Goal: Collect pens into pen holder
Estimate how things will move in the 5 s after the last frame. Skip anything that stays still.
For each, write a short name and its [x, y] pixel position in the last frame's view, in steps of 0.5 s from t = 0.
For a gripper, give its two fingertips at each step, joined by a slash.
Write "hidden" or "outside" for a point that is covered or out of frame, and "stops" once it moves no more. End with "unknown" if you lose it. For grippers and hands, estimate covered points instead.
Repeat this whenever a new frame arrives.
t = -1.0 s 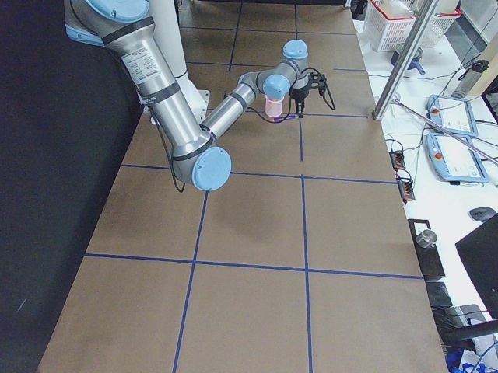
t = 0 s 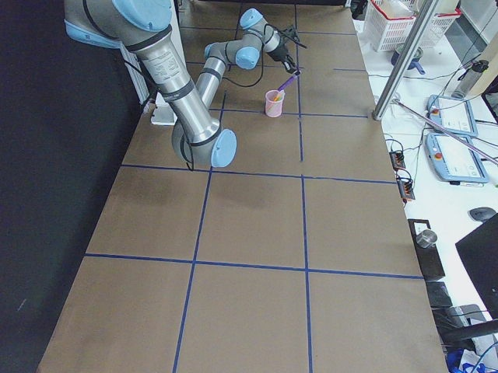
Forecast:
purple marker pen: [289, 82] [286, 85] [283, 89] [276, 98] [272, 98] stops
robot's left gripper: outside/[300, 3] outside/[300, 3] outside/[300, 3] outside/[300, 3] outside/[297, 4] outside outside outside outside stops
robot's right gripper: [299, 73]/[300, 75] [290, 70]/[291, 71] [291, 79]/[292, 81] [289, 79]/[292, 85] [293, 85]/[298, 97] [307, 121]/[314, 135] [313, 169]/[323, 188] [304, 208]/[315, 232] [292, 237]/[301, 264] [277, 250]/[284, 279] [270, 253]/[279, 281]

